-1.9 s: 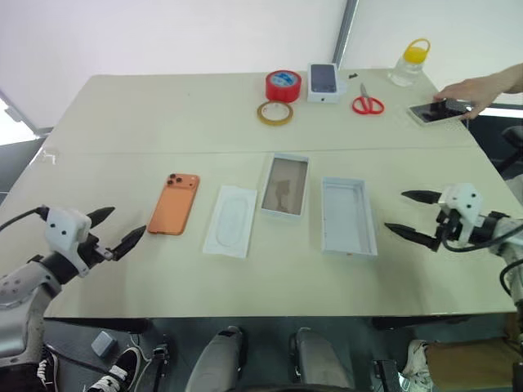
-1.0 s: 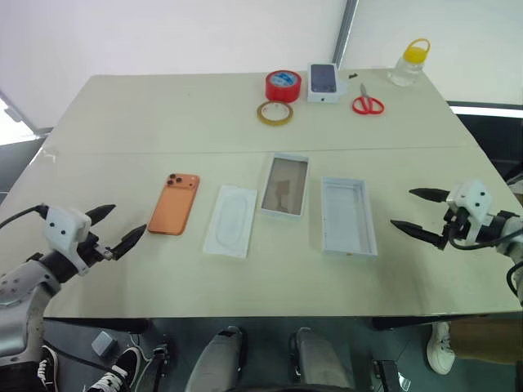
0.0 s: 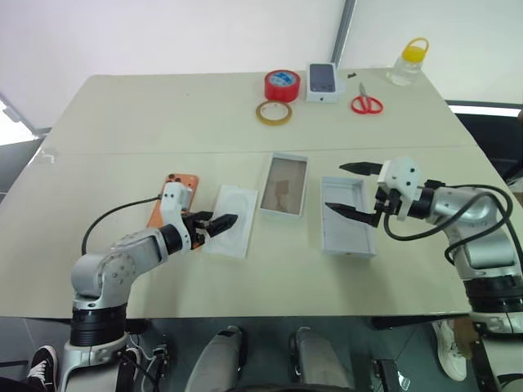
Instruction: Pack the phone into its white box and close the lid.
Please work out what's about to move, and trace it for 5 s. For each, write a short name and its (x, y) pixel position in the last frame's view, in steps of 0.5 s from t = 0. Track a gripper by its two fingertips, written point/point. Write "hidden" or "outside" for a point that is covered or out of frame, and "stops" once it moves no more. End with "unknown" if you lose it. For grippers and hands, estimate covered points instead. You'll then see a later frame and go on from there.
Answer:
white insert tray: (230, 221) (232, 221) (237, 223) (241, 225) (223, 203) (224, 184) (237, 188) (253, 197) (257, 207) stops
white box base with brown interior: (285, 186) (285, 186) (285, 186) (285, 186) (285, 186) (266, 193) (260, 200) (260, 207) stops
left gripper: (213, 213)/(238, 216) (229, 216)/(239, 211) (228, 220)/(235, 217) (226, 225)/(230, 223) (208, 204)/(212, 203) (208, 186)/(211, 184) (221, 190)/(225, 188) (237, 199)/(240, 197) (214, 198)/(228, 197) (175, 190)/(201, 198) (167, 185)/(196, 195)
right gripper: (338, 167)/(324, 203) (338, 167)/(324, 203) (324, 173)/(311, 210) (311, 179)/(298, 216) (281, 199)/(275, 222) (260, 220)/(258, 229) (277, 212)/(274, 227) (304, 195)/(298, 222) (286, 193)/(281, 214) (250, 200)/(248, 205) (258, 209)/(256, 211)

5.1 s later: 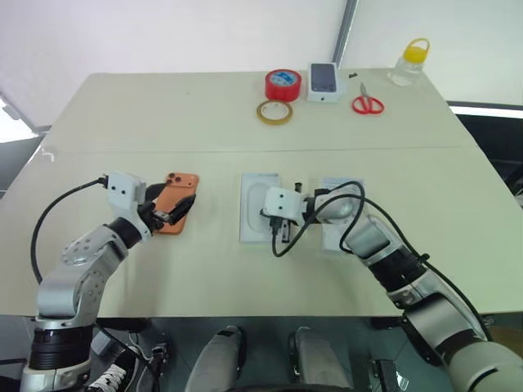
orange phone: (174, 204) (170, 204) (170, 204) (182, 207) (195, 204) (195, 203) (193, 205) (193, 203) (184, 184) (184, 182) (191, 185)
left gripper: (167, 184)/(196, 194) (141, 187)/(167, 186) (152, 202)/(163, 196) (168, 211)/(186, 207) (183, 212)/(201, 209) (184, 212)/(202, 208) (187, 216)/(201, 212) (192, 217)/(200, 213) (188, 197)/(192, 195) (190, 194)/(194, 192) (197, 197)/(201, 194)
right gripper: (261, 211)/(260, 213) (231, 176)/(230, 178) (208, 211)/(206, 214) (203, 211)/(201, 214) (209, 211)/(208, 214) (209, 211)/(207, 215) (208, 212)/(207, 215) (210, 212)/(208, 215) (213, 193)/(211, 197) (252, 226)/(254, 254) (253, 229)/(255, 253)

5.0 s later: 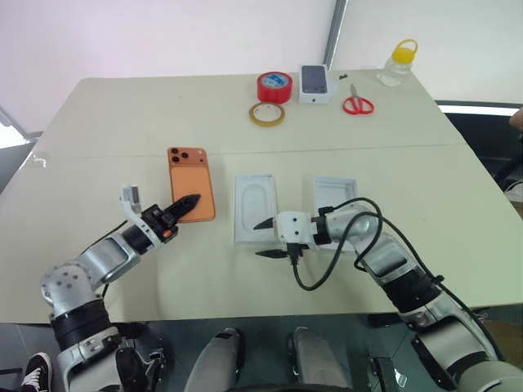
orange phone: (191, 185) (189, 183) (199, 186) (226, 190) (238, 195) (249, 204) (250, 209) (265, 212) (291, 214) (306, 216) (313, 218)
white box base with brown interior: (256, 210) (255, 210) (248, 212) (248, 212) (249, 212) (248, 212) (249, 212) (265, 214) (291, 216) (308, 218) (315, 219)
white box lid with orange phone picture: (340, 216) (340, 216) (340, 217) (345, 218) (346, 218) (345, 218) (346, 218) (356, 219) (371, 220) (381, 219) (384, 218)
left gripper: (197, 197)/(201, 194) (194, 196)/(198, 194) (203, 199)/(207, 196) (229, 204)/(234, 202) (238, 208)/(245, 205) (238, 212)/(252, 205) (213, 202)/(224, 196) (224, 198)/(230, 195) (264, 211)/(266, 212) (280, 215)/(282, 217) (284, 215)/(285, 218)
right gripper: (253, 229)/(255, 253) (253, 241)/(253, 244) (244, 241)/(244, 246) (253, 223)/(251, 250) (287, 186)/(280, 211) (294, 185)/(287, 210) (291, 187)/(285, 211) (297, 197)/(294, 206) (315, 208)/(313, 212) (329, 213)/(328, 216) (337, 214)/(336, 217)

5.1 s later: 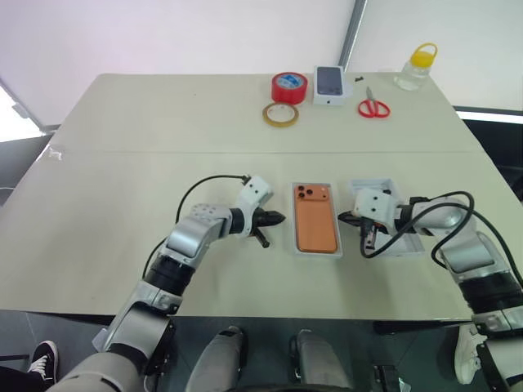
white box lid with orange phone picture: (385, 217) (404, 219) (404, 216) (407, 218) (402, 216) (401, 216) (401, 215) (400, 212) (388, 193) (328, 162) (274, 175)
left gripper: (284, 216)/(286, 218) (255, 200)/(257, 203) (225, 185)/(244, 206) (210, 180)/(228, 212) (216, 189)/(230, 224) (220, 189)/(235, 224) (223, 190)/(240, 223) (225, 190)/(245, 222) (224, 185)/(244, 217) (215, 170)/(236, 198) (213, 166)/(232, 187)
right gripper: (339, 215)/(337, 217) (362, 216)/(360, 219) (378, 175)/(357, 201) (390, 205)/(361, 223) (378, 217)/(360, 229) (371, 228)/(355, 230) (377, 225)/(364, 229) (378, 218)/(372, 219) (367, 198)/(362, 200) (318, 166)/(313, 167) (272, 184)/(267, 181)

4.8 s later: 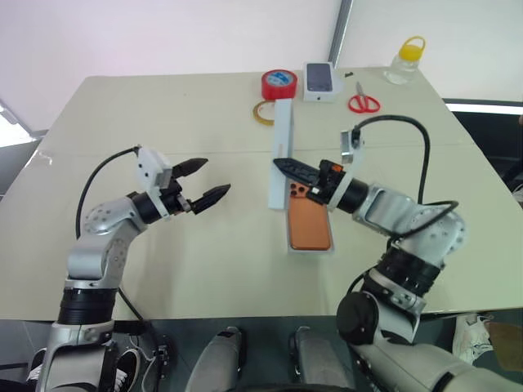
white box lid with orange phone picture: (281, 154) (264, 206) (269, 206) (294, 209) (302, 216) (306, 216) (310, 214) (318, 213) stops
left gripper: (208, 159)/(231, 185) (219, 176)/(233, 190) (252, 195)/(256, 200) (283, 195)/(284, 198) (270, 203)/(272, 205) (272, 206)/(274, 209) (281, 208)/(283, 211) (290, 201)/(292, 204) (291, 204)/(293, 206) (291, 198)/(293, 200) (290, 198)/(291, 200)
right gripper: (278, 163)/(273, 160) (263, 214)/(257, 212) (269, 208)/(262, 204) (312, 186)/(304, 180) (340, 185)/(336, 185) (339, 191)/(336, 193) (333, 198)/(331, 200) (342, 202)/(341, 204) stops

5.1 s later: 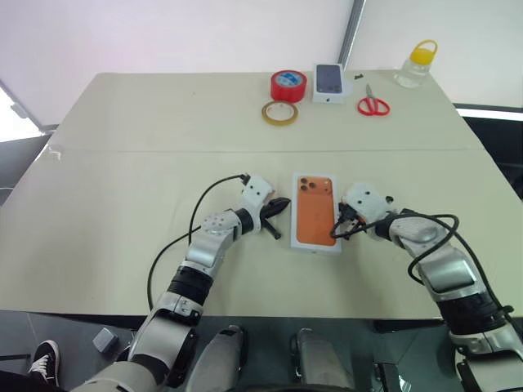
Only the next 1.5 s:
left gripper: (289, 198)/(291, 201) (290, 152)/(292, 154) (296, 197)/(300, 202) (288, 217)/(295, 226)
right gripper: (339, 203)/(337, 206) (340, 161)/(337, 163) (329, 202)/(325, 208) (333, 220)/(327, 232)

